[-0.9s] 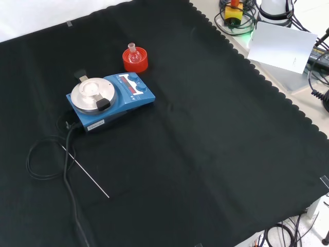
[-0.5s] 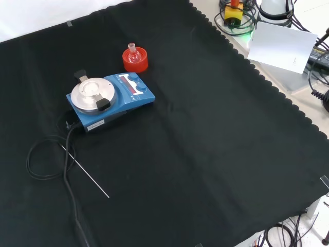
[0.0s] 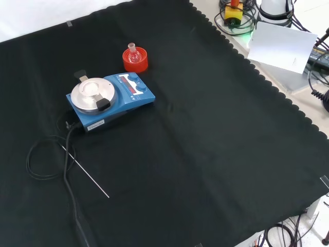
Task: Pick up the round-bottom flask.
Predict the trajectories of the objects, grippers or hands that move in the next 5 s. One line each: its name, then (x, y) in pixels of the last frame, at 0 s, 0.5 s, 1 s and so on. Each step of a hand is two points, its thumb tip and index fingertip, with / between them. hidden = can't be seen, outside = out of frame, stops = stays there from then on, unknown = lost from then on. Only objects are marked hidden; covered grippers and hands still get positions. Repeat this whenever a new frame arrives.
white robot hand: outside outside outside (140, 7)/(117, 2) (137, 21)/(114, 15) (135, 33)/(112, 27) (136, 41)/(115, 36) (137, 44)/(117, 40) (137, 46)/(118, 42) (139, 50)/(120, 46) (139, 50)/(120, 45)

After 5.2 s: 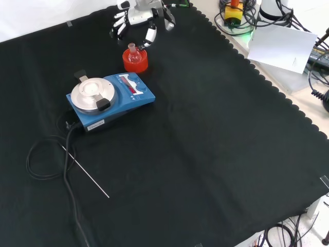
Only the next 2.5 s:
round-bottom glass flask: (134, 55) (134, 55) (134, 55) (135, 55) (132, 50) (131, 41)
white robot hand: (138, 49)/(120, 44) (139, 49)/(121, 46) (139, 50)/(123, 48) (139, 51)/(126, 47) (137, 46)/(127, 43) (137, 38)/(126, 34)

